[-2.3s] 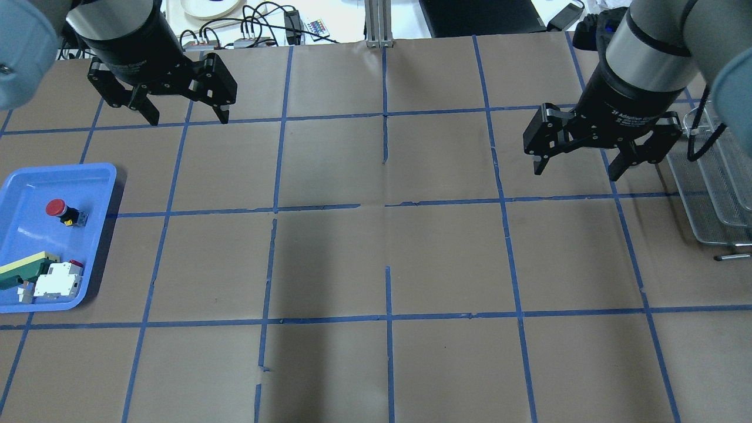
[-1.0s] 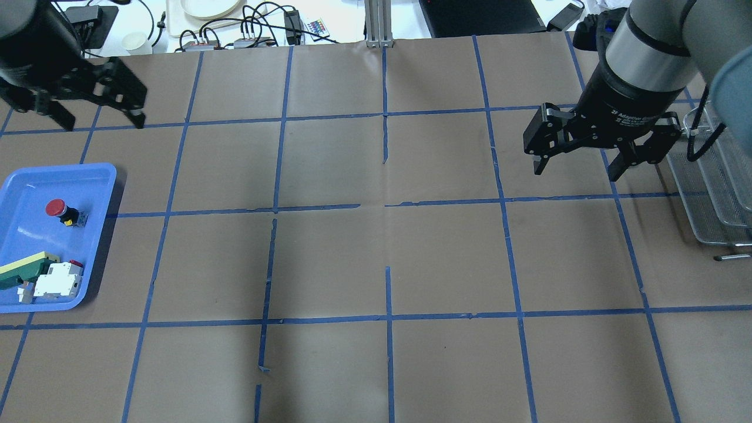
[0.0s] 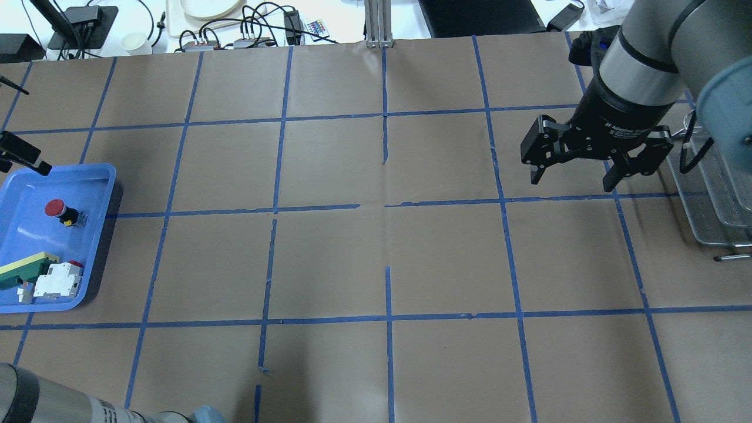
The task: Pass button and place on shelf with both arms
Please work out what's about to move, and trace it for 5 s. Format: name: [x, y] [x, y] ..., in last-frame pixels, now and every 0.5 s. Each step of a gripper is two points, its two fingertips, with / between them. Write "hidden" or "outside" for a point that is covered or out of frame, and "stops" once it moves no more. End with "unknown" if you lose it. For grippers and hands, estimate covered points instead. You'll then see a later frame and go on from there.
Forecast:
red-capped push button: [63, 213] [63, 213] [63, 213] [63, 213] [63, 213] [63, 214] [62, 213] [72, 209] [125, 195] [179, 180] [260, 176]
robot's left gripper: [13, 173]/[48, 177] [33, 192]/[68, 196] [43, 205]/[78, 208] [43, 209]/[78, 211] [45, 209]/[75, 211] [54, 214]/[70, 215] [49, 212]/[65, 213] [48, 211]/[64, 212] [102, 196]/[117, 196] [178, 177]/[191, 171] [252, 181]/[261, 170]
robot's right gripper: [539, 175]/[606, 182] [545, 168]/[614, 176] [539, 183]/[607, 199] [505, 169]/[563, 208] [463, 159]/[511, 203] [453, 140]/[496, 192] [434, 134]/[473, 191] [429, 127]/[463, 189] [428, 122]/[453, 189] [455, 104]/[467, 171] [451, 96]/[456, 162]

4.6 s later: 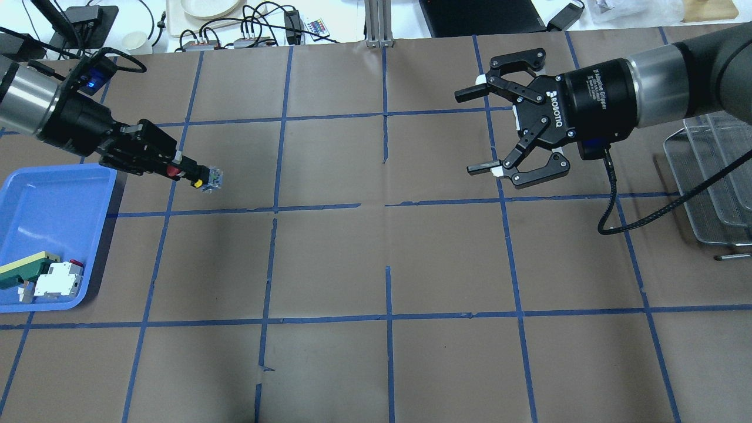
red-capped push button: [195, 176] [281, 173] [326, 153] [353, 140] [361, 123] [363, 128] stops
robot's left gripper: [200, 177]/[211, 169] [270, 178]/[278, 165] [315, 157]/[322, 142] [344, 147]/[352, 130] [350, 131]/[357, 113] [353, 138]/[360, 121] stops
robot's right gripper: [455, 100]/[465, 167] [451, 94]/[452, 159] [447, 95]/[446, 155] [441, 100]/[438, 156] [428, 103]/[425, 157] [414, 98]/[411, 152] [403, 100]/[401, 153] [395, 104]/[393, 157] [381, 112]/[380, 165] [379, 115]/[379, 167] [373, 120]/[373, 157]

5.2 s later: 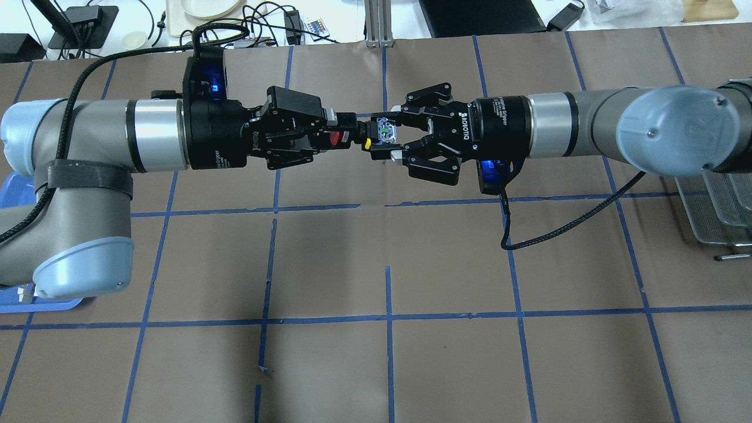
red-capped push button: [364, 134] [364, 134] [364, 133] [396, 137] [467, 149] [538, 162] [623, 170] [732, 171] hidden hidden hidden
robot's left gripper: [353, 139]/[360, 122] [353, 139]/[360, 122] [350, 142]/[359, 120] [340, 149]/[354, 112] [334, 146]/[348, 109] [305, 153]/[324, 118] [239, 138]/[268, 98] [183, 142]/[233, 117] [147, 139]/[210, 130] [142, 125]/[206, 122] [137, 127]/[200, 127]
robot's right gripper: [371, 124]/[371, 152] [371, 125]/[370, 149] [371, 123]/[371, 147] [390, 120]/[390, 144] [447, 127]/[453, 152] [517, 141]/[532, 162] [627, 161]/[653, 175] [731, 154]/outside outside outside outside

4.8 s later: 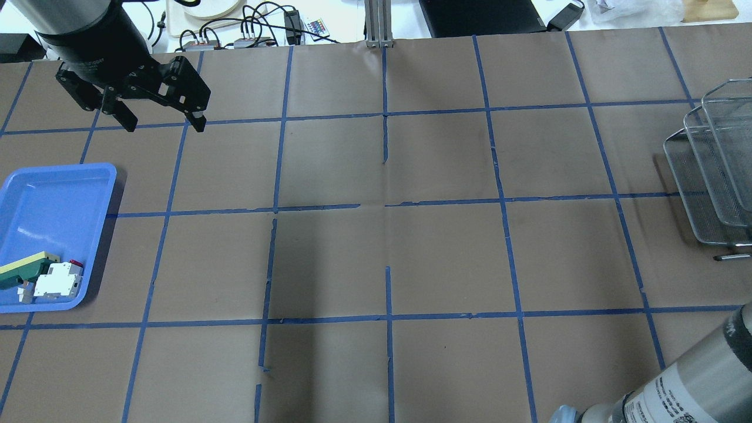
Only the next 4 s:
robot's left gripper: [138, 128]/[201, 127] [134, 124]/[198, 124] [133, 122]/[196, 122] [130, 120]/[193, 120] [128, 117]/[192, 116] [128, 117]/[192, 116] [128, 117]/[191, 116] [129, 120]/[193, 120] [132, 126]/[195, 126]
robot's right gripper: outside outside outside [650, 86]/[720, 85] [544, 133]/[613, 133] [522, 172]/[589, 175] [527, 176]/[594, 178] [526, 174]/[593, 178] [535, 175]/[602, 180]

